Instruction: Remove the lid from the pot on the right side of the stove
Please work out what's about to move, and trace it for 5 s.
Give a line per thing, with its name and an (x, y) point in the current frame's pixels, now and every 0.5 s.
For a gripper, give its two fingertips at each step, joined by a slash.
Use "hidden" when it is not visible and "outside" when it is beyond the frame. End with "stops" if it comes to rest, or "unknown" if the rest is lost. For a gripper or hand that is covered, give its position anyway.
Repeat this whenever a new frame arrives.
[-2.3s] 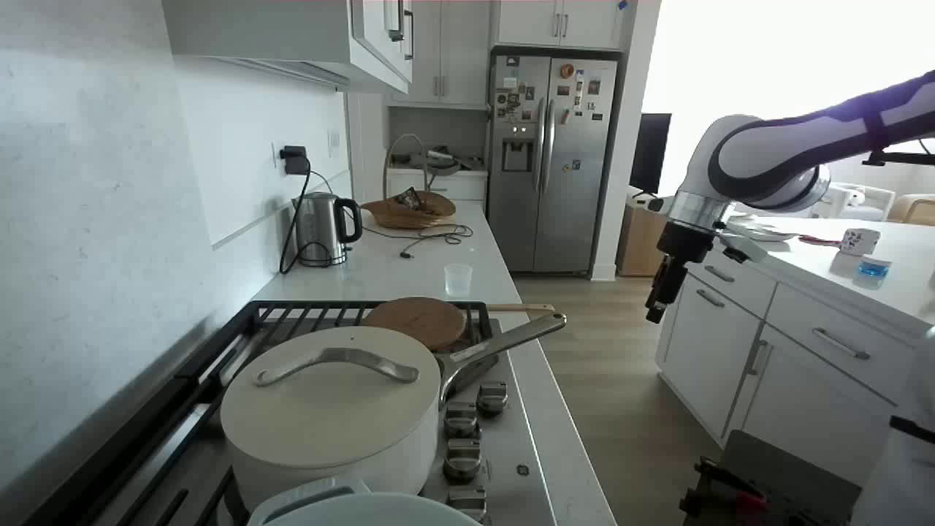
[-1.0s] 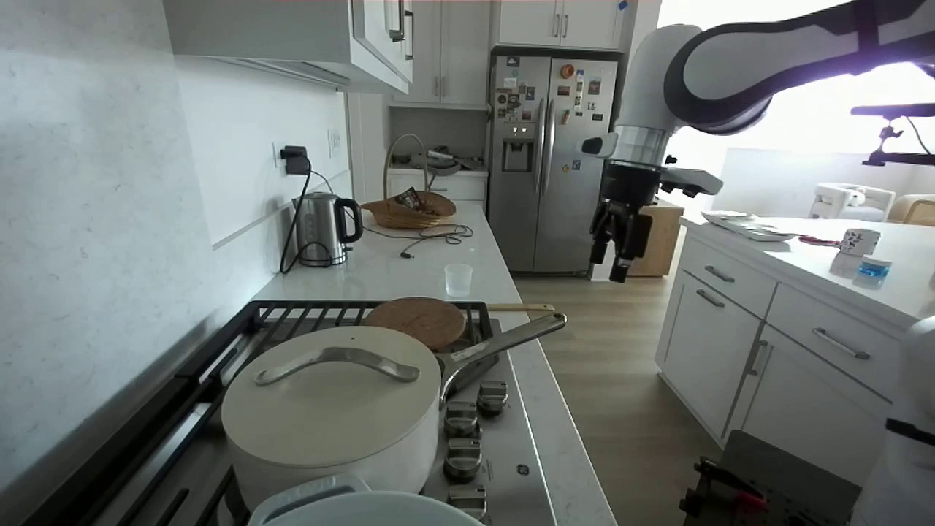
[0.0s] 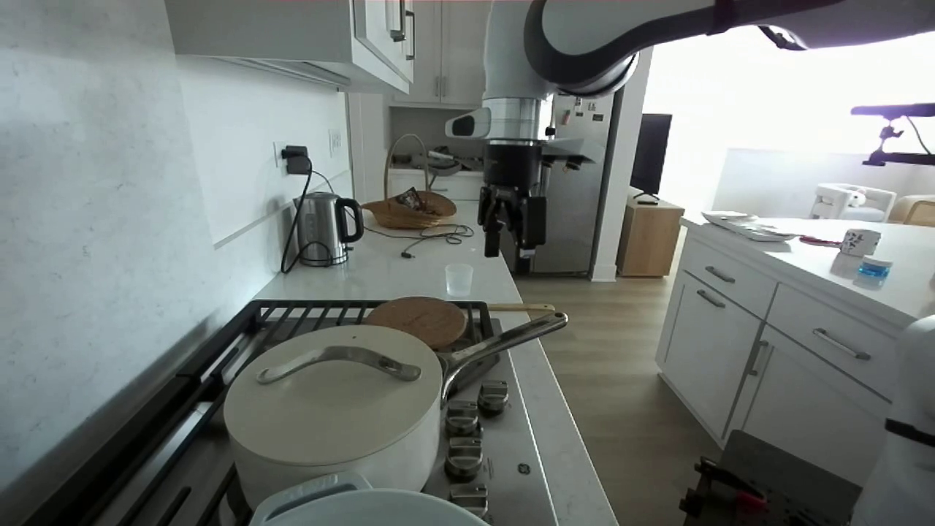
cream pot lid with metal handle: (333, 392) (333, 392) (333, 392) (333, 392) (333, 392) (333, 392) (333, 389) (332, 368) (330, 347) (345, 316) (365, 281)
gripper: (491, 257)/(519, 274) (450, 262)/(483, 279) (416, 287)/(447, 309) (376, 324)/(398, 356) (343, 346)/(354, 388) (338, 347)/(347, 386) (343, 352)/(346, 367) (344, 353)/(346, 364) (339, 324)/(341, 333) (352, 273)/(352, 280) (371, 239)/(370, 245)

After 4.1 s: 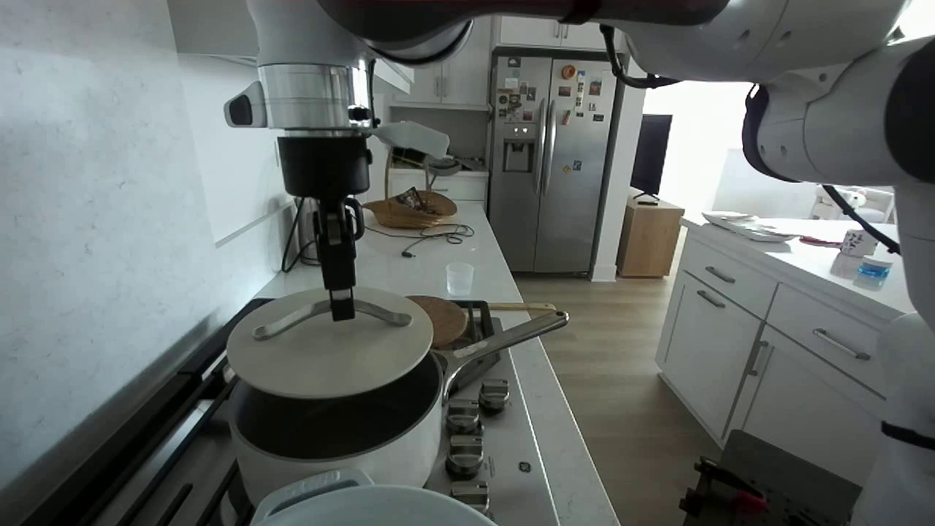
cream pot lid with metal handle: (330, 342) (350, 307) (371, 272) (388, 255) (398, 274) (404, 287) (410, 293) (413, 302) (415, 310) (415, 314) (415, 319)
gripper: (341, 309)/(342, 317) (357, 262)/(357, 269) (377, 234)/(377, 239) (397, 235)/(396, 240) (402, 260)/(401, 264) (408, 272)/(407, 276) (414, 278)/(413, 282) (417, 289)/(415, 293) (419, 295)/(417, 299) stops

